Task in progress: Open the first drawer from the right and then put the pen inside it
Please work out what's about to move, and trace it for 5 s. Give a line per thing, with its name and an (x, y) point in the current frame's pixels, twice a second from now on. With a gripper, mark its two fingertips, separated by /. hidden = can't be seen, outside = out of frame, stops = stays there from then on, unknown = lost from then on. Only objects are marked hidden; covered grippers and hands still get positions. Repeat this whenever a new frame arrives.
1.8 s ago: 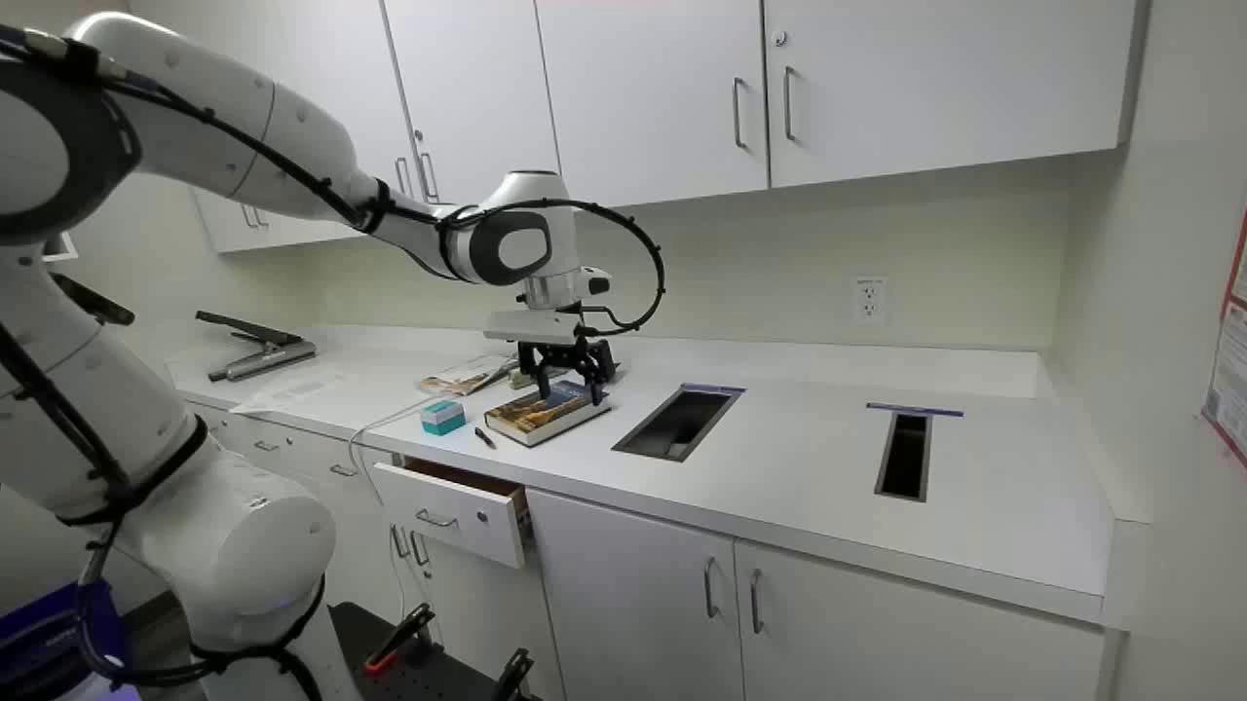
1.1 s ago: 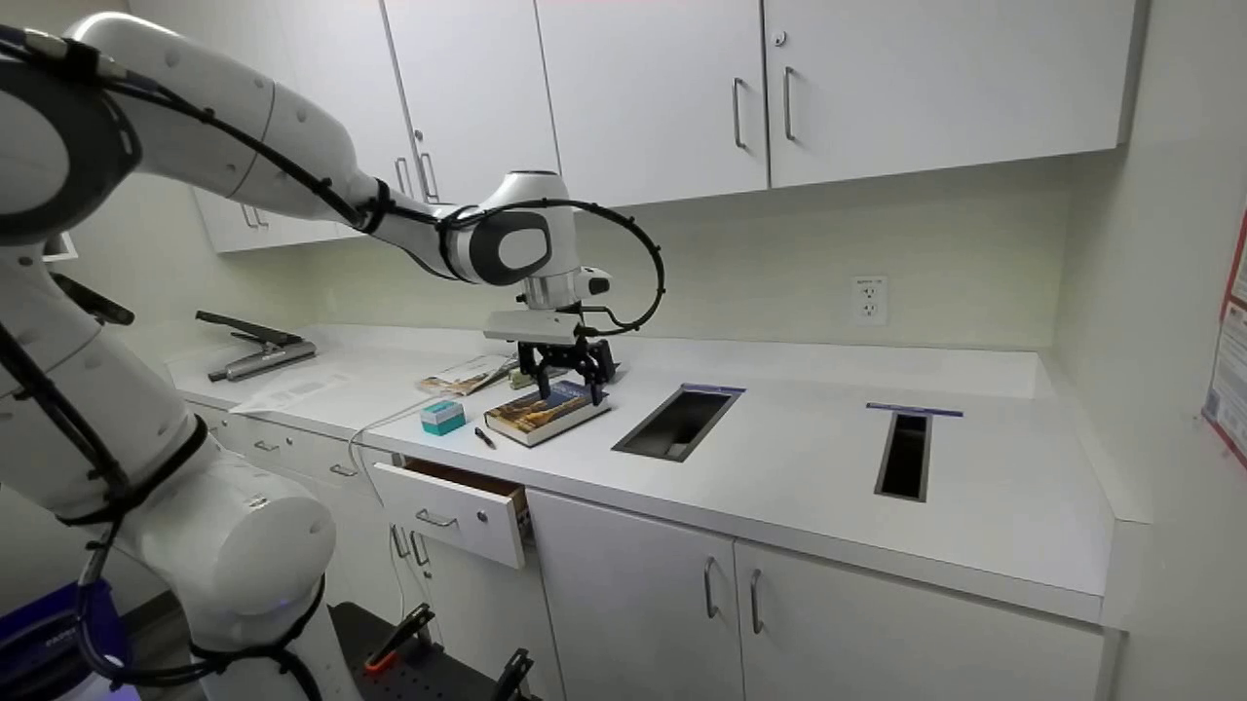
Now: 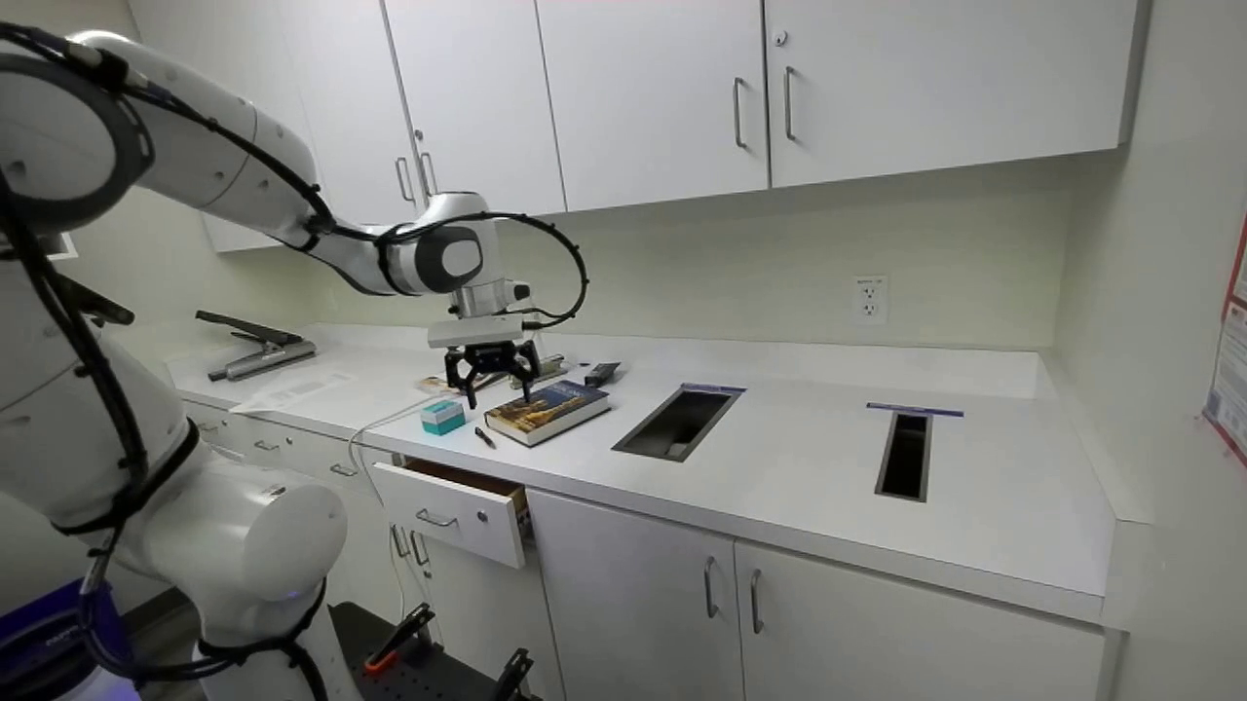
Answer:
gripper: (528, 401)/(478, 407) (480, 416)/(430, 427) (480, 415)/(431, 428) (439, 432)/(397, 452) (431, 451)/(399, 474) (432, 449)/(399, 473) (435, 464)/(405, 491) (440, 471)/(414, 500) (445, 482)/(422, 509) (443, 487)/(434, 497) (432, 494)/(424, 502)

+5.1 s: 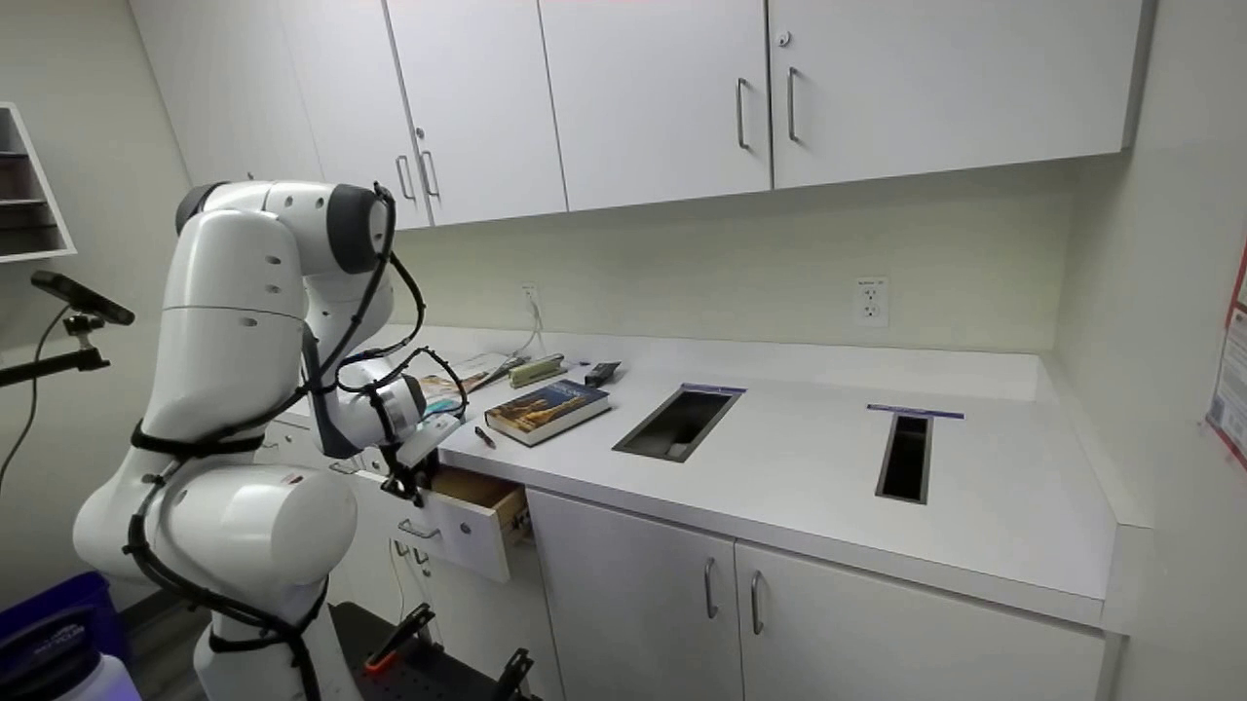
white-fronted wooden drawer: (446, 516) (433, 527) (422, 534) stops
gripper: (429, 496)/(420, 505) (393, 520)/(382, 528) (345, 542)/(333, 551) (335, 546)/(320, 556) (336, 514)/(295, 539) (392, 429)/(354, 458) (389, 433)/(350, 462) (436, 415)/(402, 443) (469, 411)/(435, 435) (481, 413)/(447, 435) (489, 424)/(455, 444)

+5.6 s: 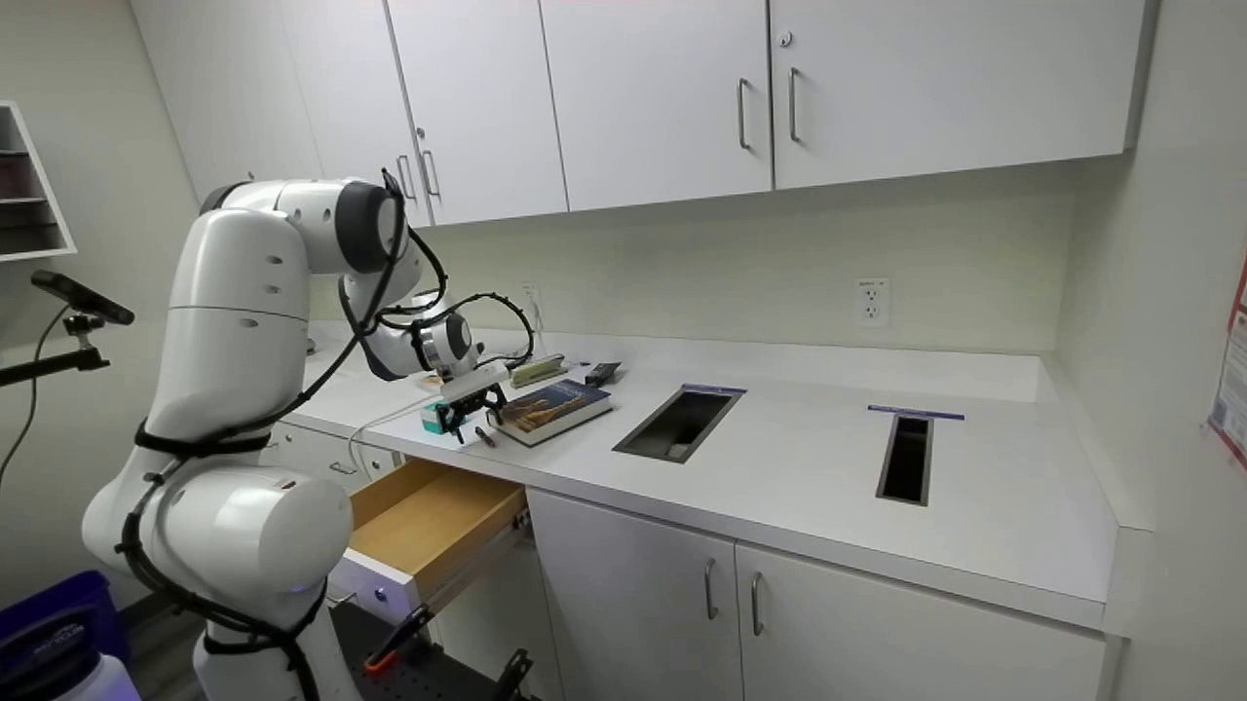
black pen: (485, 436) (485, 436) (485, 436) (485, 436) (485, 436) (483, 437) (479, 438) (450, 464) (421, 491) (404, 513) (411, 526)
gripper: (498, 424)/(464, 442) (499, 428)/(464, 443) (495, 430)/(473, 439) (494, 428)/(472, 439) (495, 428)/(463, 444) (490, 436)/(477, 442) (482, 438)/(477, 440) (420, 455)/(415, 458) (385, 496)/(379, 500) (409, 508)/(403, 512) (424, 525)/(419, 529)

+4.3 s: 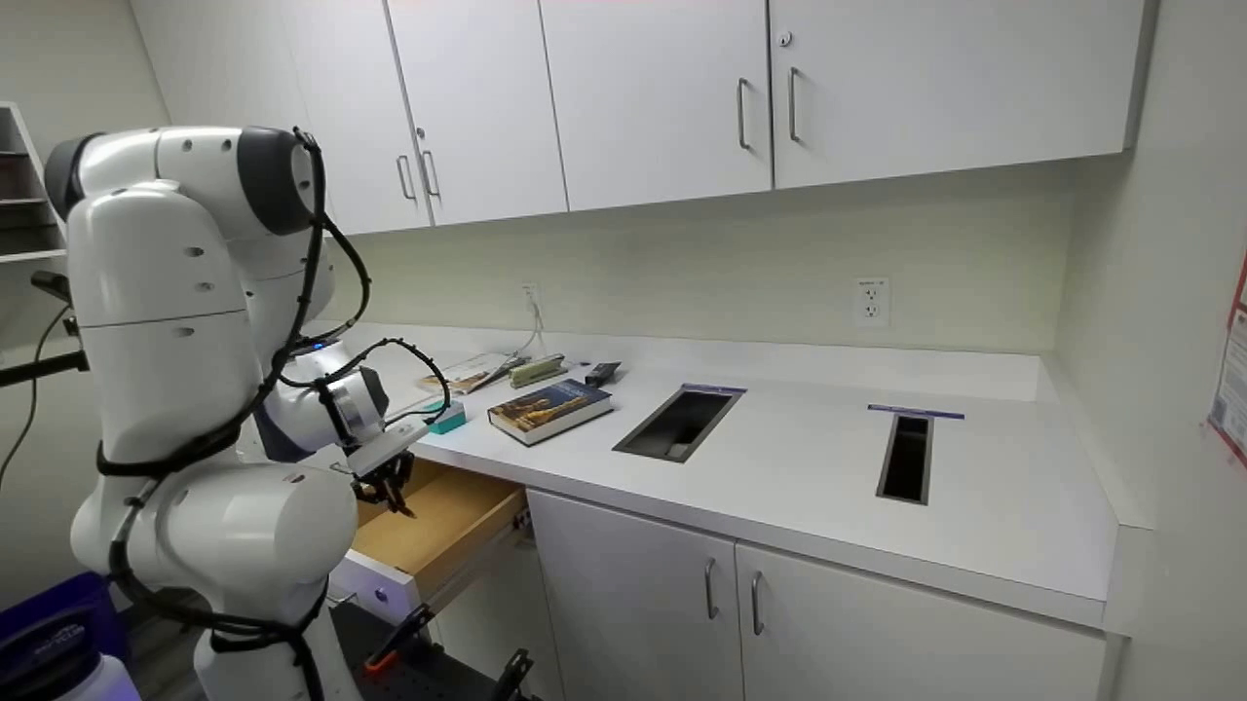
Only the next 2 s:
black pen: (401, 508) (409, 521) (416, 534) stops
gripper: (399, 505)/(394, 509) (424, 519)/(419, 522) (419, 538)/(414, 542) (417, 513)/(394, 529) (400, 473)/(362, 498)

